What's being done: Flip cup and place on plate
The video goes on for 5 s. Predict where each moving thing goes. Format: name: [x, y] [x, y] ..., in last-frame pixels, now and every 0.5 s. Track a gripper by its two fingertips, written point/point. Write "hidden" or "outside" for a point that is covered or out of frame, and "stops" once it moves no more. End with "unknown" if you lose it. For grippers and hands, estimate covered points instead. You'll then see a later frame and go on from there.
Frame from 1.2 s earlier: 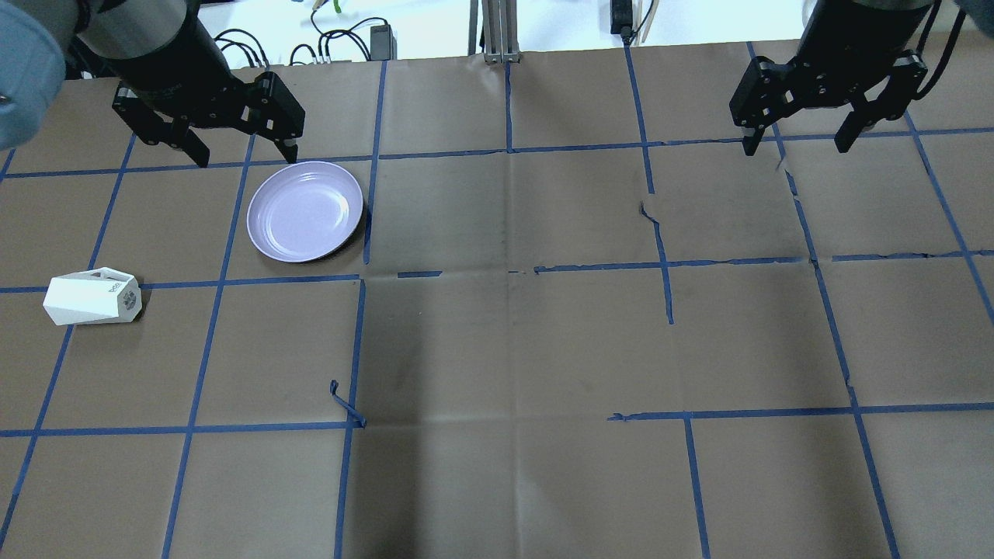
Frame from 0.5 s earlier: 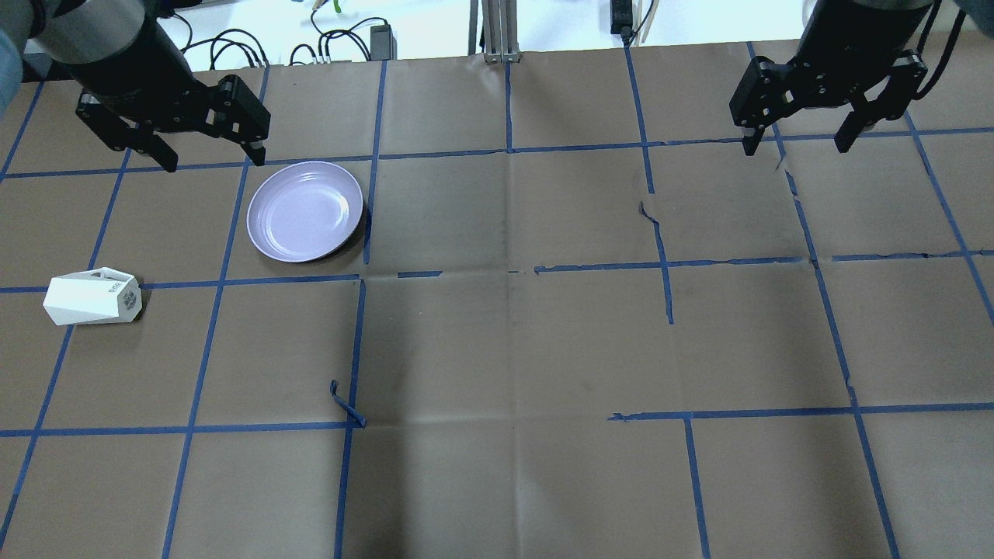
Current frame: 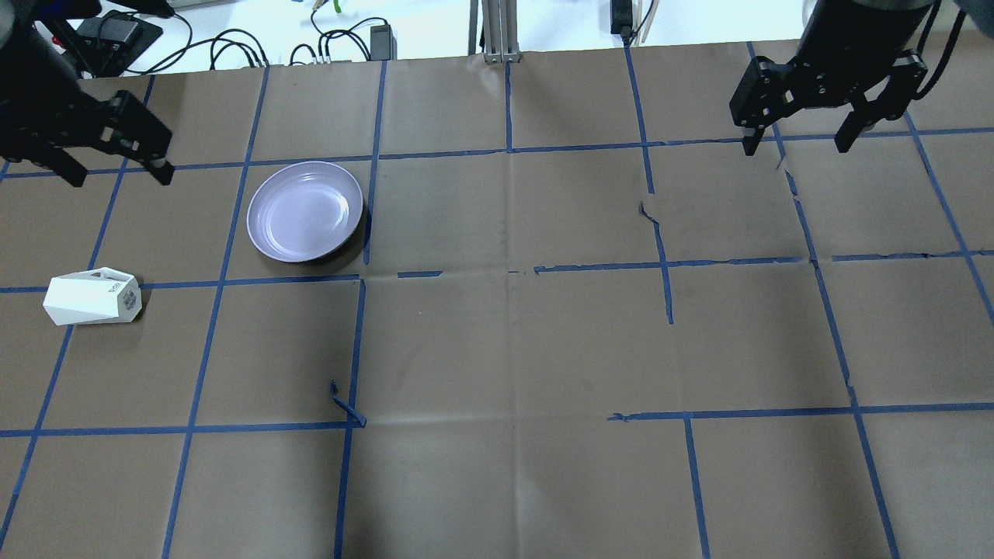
white faceted cup: [92, 297] [92, 297] [92, 297] [92, 297] [92, 297] [92, 297] [92, 297] [97, 295] [89, 265] [114, 225] [199, 180]
robot's left gripper: [15, 195]/[93, 198] outside outside outside outside [28, 285]/[41, 278] [55, 296]/[62, 286] [70, 294]/[73, 290] [68, 256]/[69, 255] [115, 200]/[116, 199] [204, 165]/[206, 165]

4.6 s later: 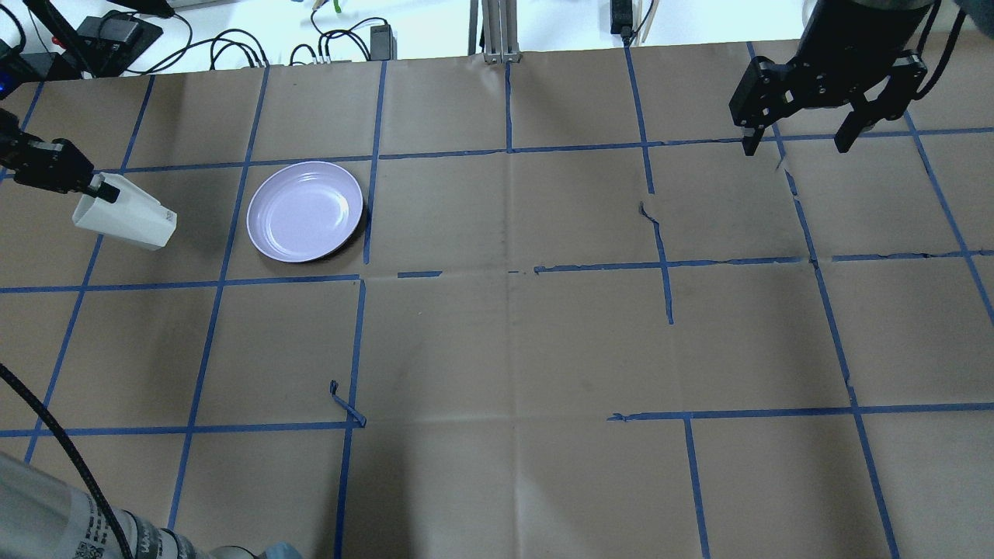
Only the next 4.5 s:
white faceted cup: [124, 213] [217, 181] [273, 184] [293, 197] [297, 205] stops
robot's left gripper: [137, 187]/[138, 186] [232, 163]/[234, 163] [289, 174]/[291, 175] [306, 193]/[308, 193] [298, 199]/[318, 207] [278, 176]/[330, 185] [266, 147]/[334, 149] [239, 144]/[317, 146] [238, 160]/[316, 162] [232, 161]/[311, 163]

